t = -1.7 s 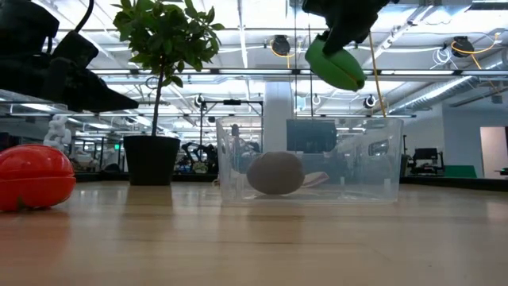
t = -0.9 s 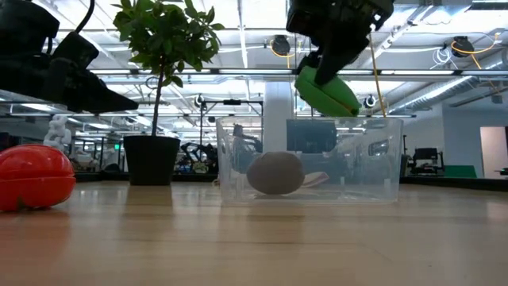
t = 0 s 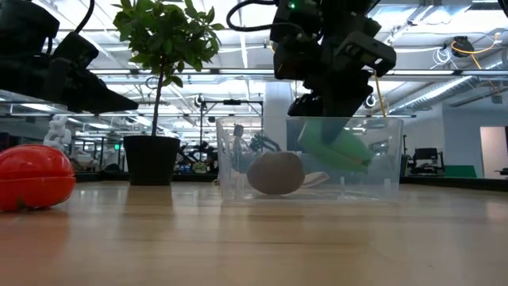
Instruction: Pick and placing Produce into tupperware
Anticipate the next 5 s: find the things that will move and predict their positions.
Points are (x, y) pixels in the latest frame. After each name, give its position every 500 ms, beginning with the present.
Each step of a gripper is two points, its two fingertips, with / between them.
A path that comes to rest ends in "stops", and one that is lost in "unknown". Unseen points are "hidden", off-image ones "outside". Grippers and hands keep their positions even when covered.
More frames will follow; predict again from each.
green toy corn: (335, 145) (333, 153) (335, 161) (341, 168) (340, 164) (340, 159) (340, 158) (347, 167) (352, 174) (347, 174) (345, 174)
clear plastic container: (310, 160) (310, 160) (310, 160) (311, 160) (313, 160) (314, 160) (316, 160) (319, 159) stops
robot's right gripper: (320, 139)/(307, 146) (311, 136)/(299, 143) (317, 155)/(306, 161) (325, 167)/(314, 173) (322, 168)/(311, 173) (319, 161)/(308, 168) (321, 153)/(310, 162) (336, 176)/(321, 188) (336, 171)/(320, 185) (324, 143)/(308, 158) (321, 139)/(309, 146)

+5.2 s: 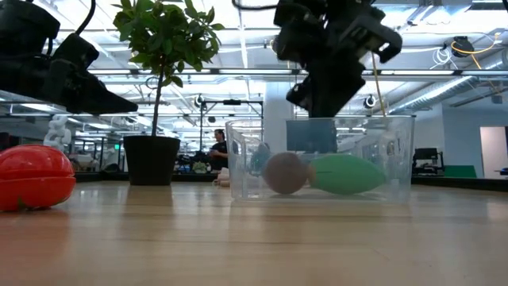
robot's left gripper: (138, 110)/(137, 109) (138, 110)/(137, 109) (138, 110)/(137, 110) (138, 110)/(137, 110) (138, 110)/(138, 110) (138, 110)/(138, 110) (138, 111)/(138, 110) (139, 109)/(139, 109) (140, 107)/(139, 106) (140, 105)/(140, 104) (129, 9)/(126, 8)
robot's right gripper: (315, 128)/(312, 129) (308, 24)/(308, 24) outside outside outside outside outside (407, 27)/(407, 27) (411, 37)/(411, 37) (408, 44)/(408, 44) (408, 46)/(408, 46)

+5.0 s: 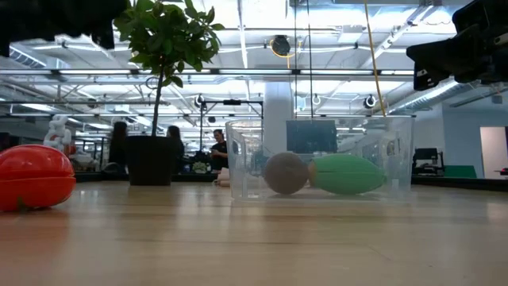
robot's left gripper: (129, 9)/(126, 8) outside outside (127, 54)/(95, 3) (76, 115)/(35, 73) (71, 149)/(22, 106) (83, 149)/(39, 113) (66, 166)/(25, 142) (60, 164)/(16, 139) (49, 201)/outside (61, 203)/(10, 203)

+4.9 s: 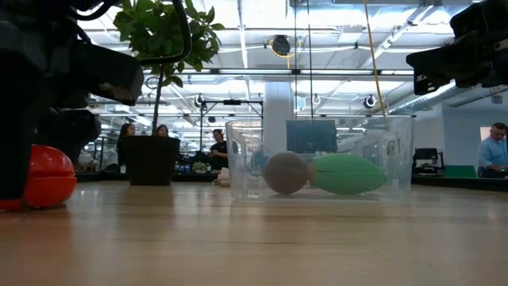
red toy tomato: (33, 177) (39, 177) (44, 171) (54, 145) (84, 94) (115, 43) (133, 10) (133, 5) (133, 0) (122, 17) (117, 31)
robot's left gripper: (57, 204)/(4, 203) (69, 204)/(23, 208) (62, 206)/(30, 209) (72, 176)/(38, 168) (110, 112)/(83, 92) (139, 60)/(114, 37) (166, 33)/(138, 10) outside (157, 4)/outside (149, 31)/(122, 10) (143, 27)/(115, 10)

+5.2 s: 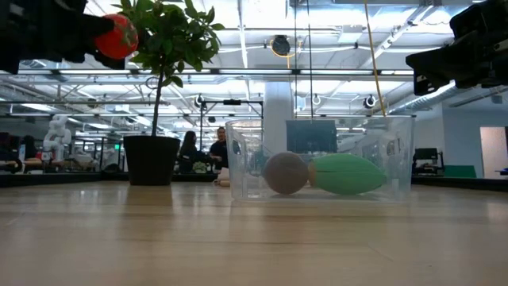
red toy tomato: (116, 37) (116, 38) (117, 38) (129, 27) (158, 3) (202, 1) (244, 5) (281, 31) (286, 61) (283, 91) (280, 121)
robot's left gripper: (142, 35)/(114, 21) (140, 39)/(113, 27) (141, 39)/(114, 28) (148, 33)/(128, 17) (178, 2)/outside (223, 0)/outside outside (297, 31)/(291, 10) (304, 88)/(299, 69) (296, 108)/(288, 90) (296, 144)/(287, 130)
robot's right gripper: (408, 56)/(408, 56) (405, 66)/(405, 66) (405, 65)/(405, 65) (405, 63)/(405, 63) stops

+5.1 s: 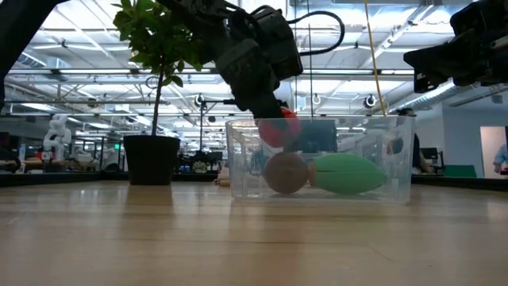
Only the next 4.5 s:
green toy corn: (347, 174) (337, 173) (323, 171) (309, 170) (313, 172) stops
red toy tomato: (279, 127) (265, 142) (255, 157) (255, 167) (254, 170) (251, 171) stops
brown toy kiwi: (286, 173) (286, 170) (288, 164) (294, 159) (298, 165) (294, 169) (289, 173) stops
clear plastic container: (321, 159) (311, 158) (299, 155) (289, 152) (287, 155) (285, 158) stops
robot's left gripper: (296, 142)/(287, 129) (278, 155)/(268, 145) (269, 183)/(255, 173) (264, 193)/(248, 187) (272, 190)/(251, 185) (280, 128)/(262, 120) (248, 43)/(243, 39) outside outside outside

